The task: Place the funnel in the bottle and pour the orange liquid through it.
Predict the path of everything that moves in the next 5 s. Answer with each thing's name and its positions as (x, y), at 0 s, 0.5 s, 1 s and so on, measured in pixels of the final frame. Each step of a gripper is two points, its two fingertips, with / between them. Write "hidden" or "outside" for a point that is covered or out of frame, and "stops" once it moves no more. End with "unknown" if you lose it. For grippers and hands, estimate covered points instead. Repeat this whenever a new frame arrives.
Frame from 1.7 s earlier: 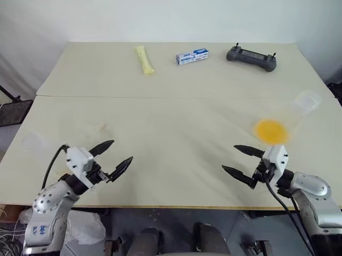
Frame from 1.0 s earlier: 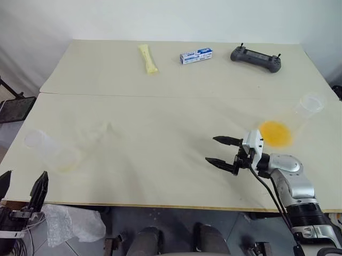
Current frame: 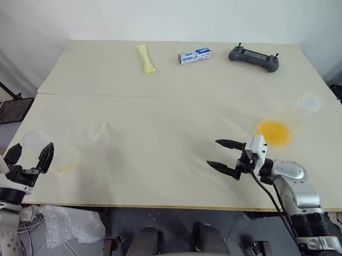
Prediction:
small translucent conical flask: (51, 152) (54, 147) (100, 115) (156, 125) (180, 135) stops
clear plastic funnel: (102, 131) (104, 131) (108, 131) (111, 131) hidden hidden (113, 130) (114, 130) (114, 130) (114, 130) (111, 131)
left gripper: (20, 143)/(52, 142) (32, 137)/(55, 136) (91, 93)/(105, 103) (157, 105)/(163, 119) (183, 118)/(186, 133) (175, 113)/(183, 137) (134, 108)/(145, 128) (117, 112)/(130, 130) (100, 116)/(114, 133) (88, 121)/(104, 136) (101, 118)/(115, 133)
right gripper: (215, 141)/(207, 161) (219, 139)/(209, 159) (229, 142)/(219, 164) (233, 146)/(223, 170) (237, 148)/(225, 172) (238, 146)/(224, 170) (239, 142)/(228, 168) (240, 144)/(228, 169) stops

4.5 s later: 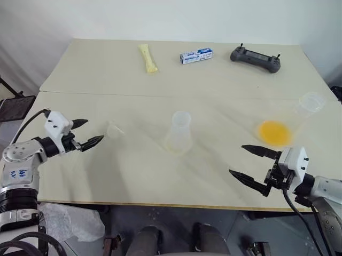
clear plastic funnel: (114, 130) (111, 131) (110, 130) (114, 112) (123, 98) (137, 97) (151, 96) (160, 96) (164, 104) (173, 108) (182, 112)
left gripper: (88, 121)/(104, 136) (101, 118)/(115, 133) (105, 122)/(110, 127) (115, 106)/(119, 110) (128, 94)/(131, 97) (142, 93)/(145, 97) (156, 93)/(159, 97) (166, 92)/(169, 98) (170, 100)/(173, 107) (176, 102)/(178, 111) (181, 103)/(183, 116)
right gripper: (241, 146)/(229, 170) (242, 146)/(229, 170) (243, 145)/(229, 168) (245, 143)/(231, 167) (246, 140)/(232, 165) (243, 136)/(230, 161) (240, 132)/(227, 158) (240, 129)/(225, 155) (240, 132)/(225, 157) stops

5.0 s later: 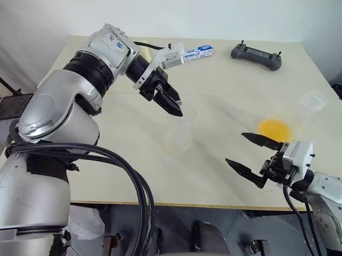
clear plastic funnel: (182, 112) (181, 112) (184, 113) (180, 113) (178, 113) (178, 113) (177, 112) stops
large clear plastic carafe: (290, 119) (287, 118) (290, 119) (286, 118) (284, 117) (283, 117) (285, 111) (262, 100) (235, 88) (225, 75) (218, 69)
left gripper: (181, 103)/(183, 116) (168, 79)/(170, 93) (132, 92)/(138, 114) (138, 115)/(144, 140) (142, 114)/(147, 140) (141, 115)/(147, 141) (141, 115)/(148, 140) (139, 113)/(144, 138) (141, 112)/(145, 136) (144, 112)/(147, 136) (145, 112)/(148, 136)
right gripper: (241, 134)/(225, 158) (252, 135)/(234, 159) (273, 137)/(246, 153) (315, 131)/(281, 135) (320, 114)/(289, 116) (315, 103)/(284, 105) (307, 92)/(283, 94) (271, 76)/(251, 88) (227, 69)/(215, 91) (203, 68)/(199, 93) (190, 70)/(192, 96)

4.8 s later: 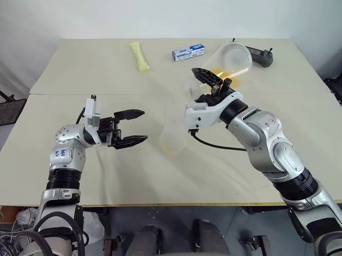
large clear plastic carafe: (219, 69) (217, 68) (215, 65) (216, 61) (214, 61) (212, 60) (210, 59) (213, 62) (216, 65) (228, 70) (252, 89)
left gripper: (145, 113)/(148, 137) (145, 112)/(148, 136) (144, 111)/(148, 135) (144, 111)/(148, 135) (144, 111)/(148, 135) (142, 111)/(145, 135) (137, 110)/(142, 135) (136, 111)/(141, 136) (135, 112)/(140, 136) (134, 112)/(140, 136) (136, 110)/(141, 133)
right gripper: (192, 69)/(192, 95) (186, 72)/(190, 97) (182, 74)/(189, 98) (183, 72)/(191, 94) (181, 75)/(190, 97) (179, 75)/(189, 97) (177, 75)/(188, 97) (184, 71)/(189, 93) (190, 66)/(191, 89) (211, 62)/(203, 83) (262, 71)/(241, 78)

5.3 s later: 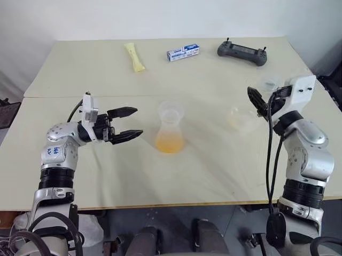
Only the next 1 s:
left gripper: (138, 109)/(143, 131) (135, 113)/(142, 130) (127, 126)/(132, 147)
right gripper: (268, 84)/(248, 87) (272, 82)/(245, 91) (249, 118)/(234, 138)

